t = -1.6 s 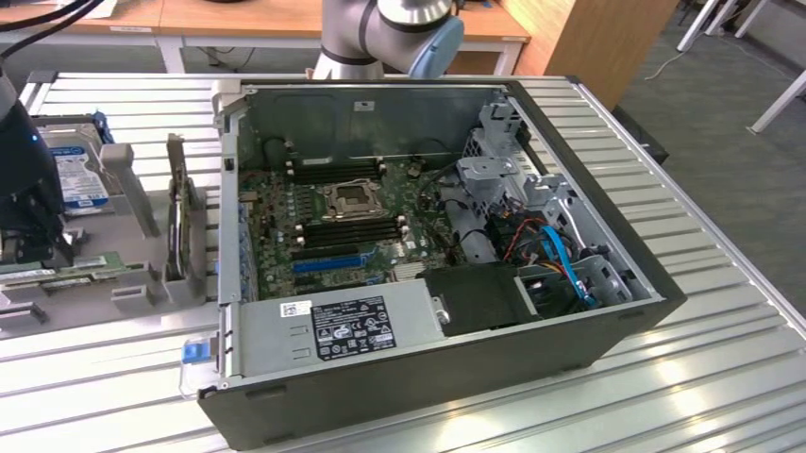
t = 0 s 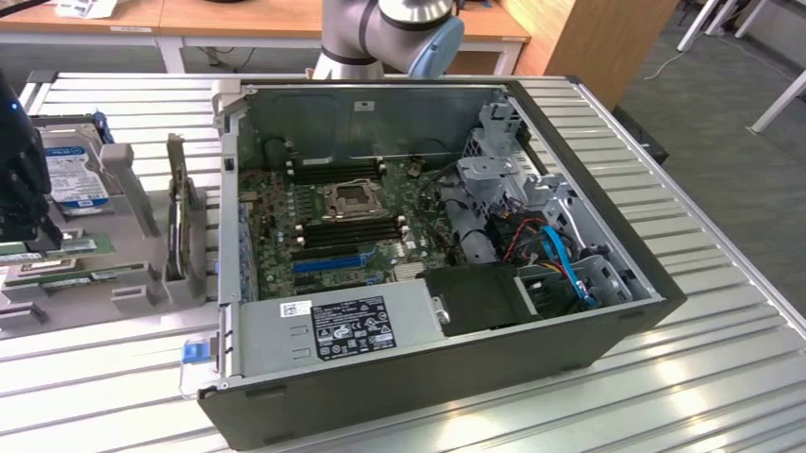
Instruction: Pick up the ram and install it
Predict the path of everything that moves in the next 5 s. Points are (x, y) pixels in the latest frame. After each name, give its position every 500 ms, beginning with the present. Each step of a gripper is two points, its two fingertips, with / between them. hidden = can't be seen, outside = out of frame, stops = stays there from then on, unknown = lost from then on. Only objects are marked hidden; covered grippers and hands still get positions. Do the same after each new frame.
green RAM stick: (40, 250) (36, 245) (32, 240) (28, 235) (23, 228) (17, 218) (11, 209) (6, 200) (4, 191) (2, 183) (1, 174)
gripper: (52, 242)/(51, 244) (48, 236)/(47, 238) (44, 231)/(43, 233) (40, 225)/(39, 227) (34, 217)/(33, 218) (28, 209)/(28, 211) (22, 201)/(21, 203) (16, 192)/(15, 194) (8, 182)/(8, 184) (2, 173)/(1, 174) outside

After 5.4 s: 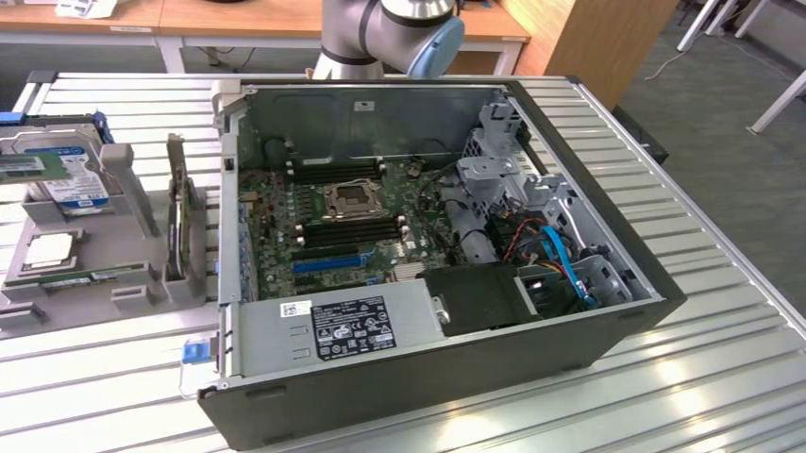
green RAM stick: (0, 169) (0, 163) (0, 159) (1, 159) (2, 158) (6, 157) (15, 156) (24, 155) (33, 154) (47, 153) (64, 152)
gripper: outside outside outside outside outside (12, 147)/(11, 149) (26, 146)/(26, 148) (42, 145)/(42, 146) (58, 144)/(57, 145) (72, 143)/(71, 144) (89, 142)/(88, 143)

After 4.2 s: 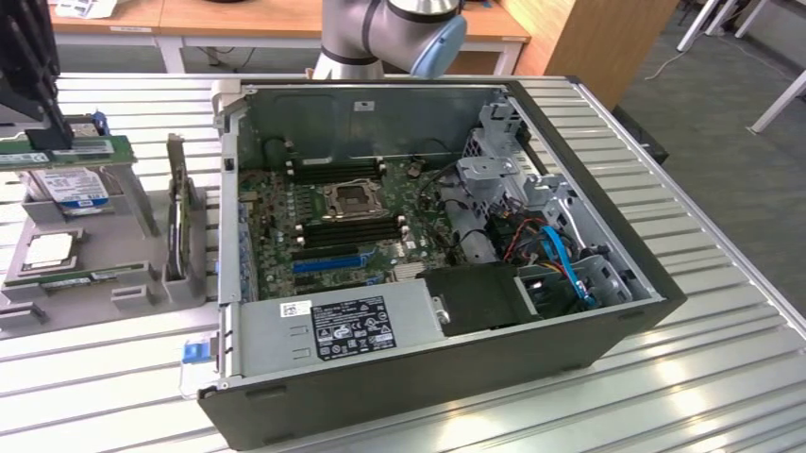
green RAM stick: (37, 154) (54, 152) (71, 151) (89, 150) (110, 149) (135, 148) (163, 147) (190, 146) (215, 145) (238, 144) (262, 143)
gripper: (63, 143)/(62, 145) (78, 142)/(77, 144) (96, 141)/(96, 143) (116, 140)/(116, 142) (139, 139)/(139, 141) (163, 138)/(163, 140) (188, 137)/(188, 138) (214, 136)/(214, 137) (240, 135)/(240, 136) (264, 134)/(264, 135) (287, 133)/(287, 134)

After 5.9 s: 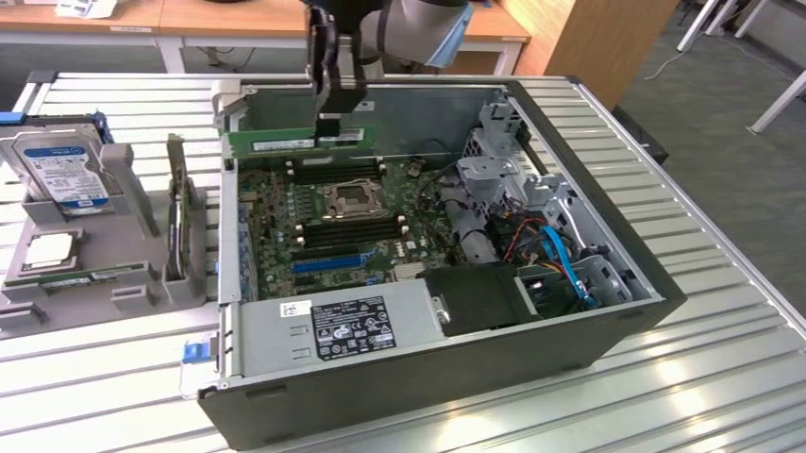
green RAM stick: (304, 141) (323, 140) (342, 139) (360, 138) (361, 142) (362, 145) (362, 149) (363, 154) (362, 161) (361, 167) (361, 167)
gripper: (324, 132)/(324, 133) (343, 131)/(344, 132) (361, 130)/(361, 131) (379, 129)/(379, 131) (384, 129)/(385, 130) (384, 131)/(384, 132) (383, 138)/(383, 139) (382, 145)/(382, 147) (381, 152)/(381, 154) (380, 159)/(380, 160) (380, 160)/(380, 161)

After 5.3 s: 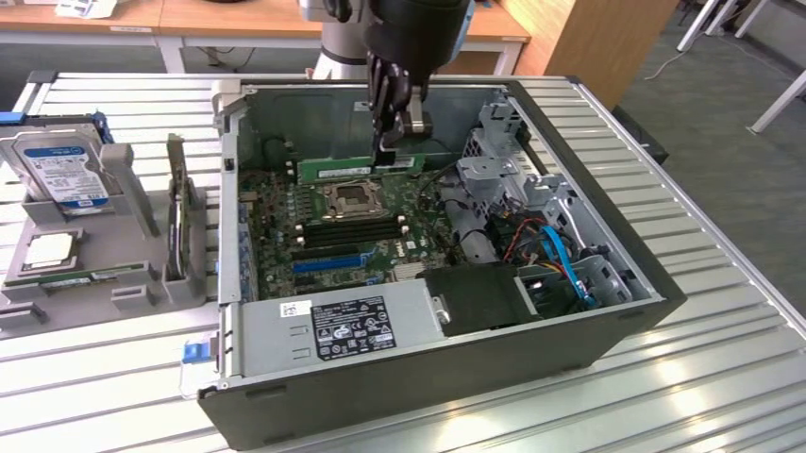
green RAM stick: (361, 167) (361, 167) (360, 165) (359, 162) (358, 158) (357, 153) (355, 148) (354, 143) stops
gripper: (380, 161)/(380, 162) (380, 161)/(380, 162) (380, 161)/(380, 162) (378, 155)/(378, 156) (376, 150)/(376, 151) (374, 145)/(374, 146) (372, 140)/(372, 142) (370, 136)/(370, 137) (369, 132)/(369, 133) stops

